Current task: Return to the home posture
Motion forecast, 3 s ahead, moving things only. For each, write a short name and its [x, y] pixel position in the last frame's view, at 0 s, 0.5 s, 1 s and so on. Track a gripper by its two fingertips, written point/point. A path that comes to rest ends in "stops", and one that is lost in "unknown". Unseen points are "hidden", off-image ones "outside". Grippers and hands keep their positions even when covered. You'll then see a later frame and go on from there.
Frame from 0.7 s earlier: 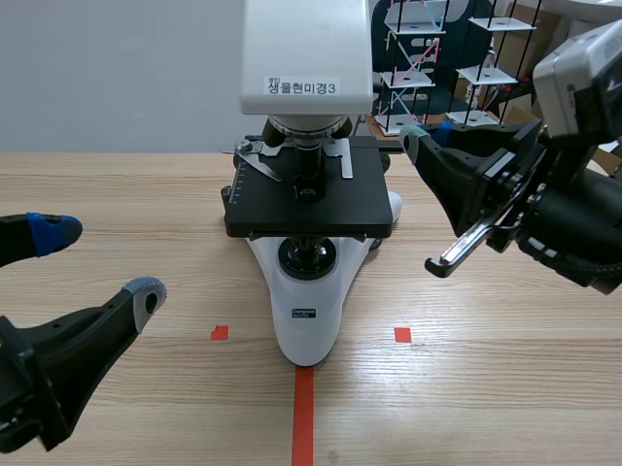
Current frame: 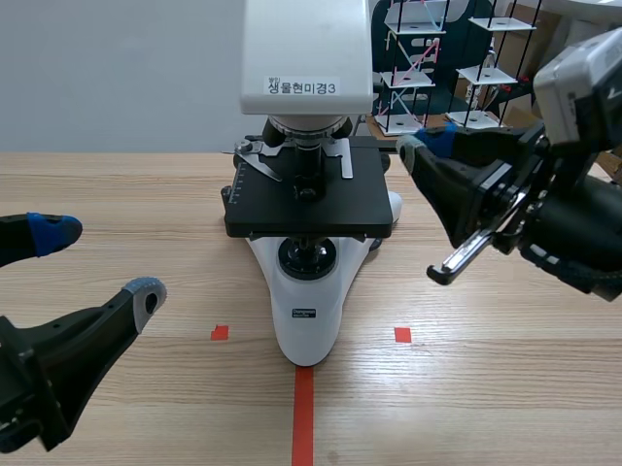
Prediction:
robot's right gripper: [404, 147]/[417, 138] [441, 277]/[515, 211] [526, 318]/[609, 247] [534, 304]/[620, 229] stops

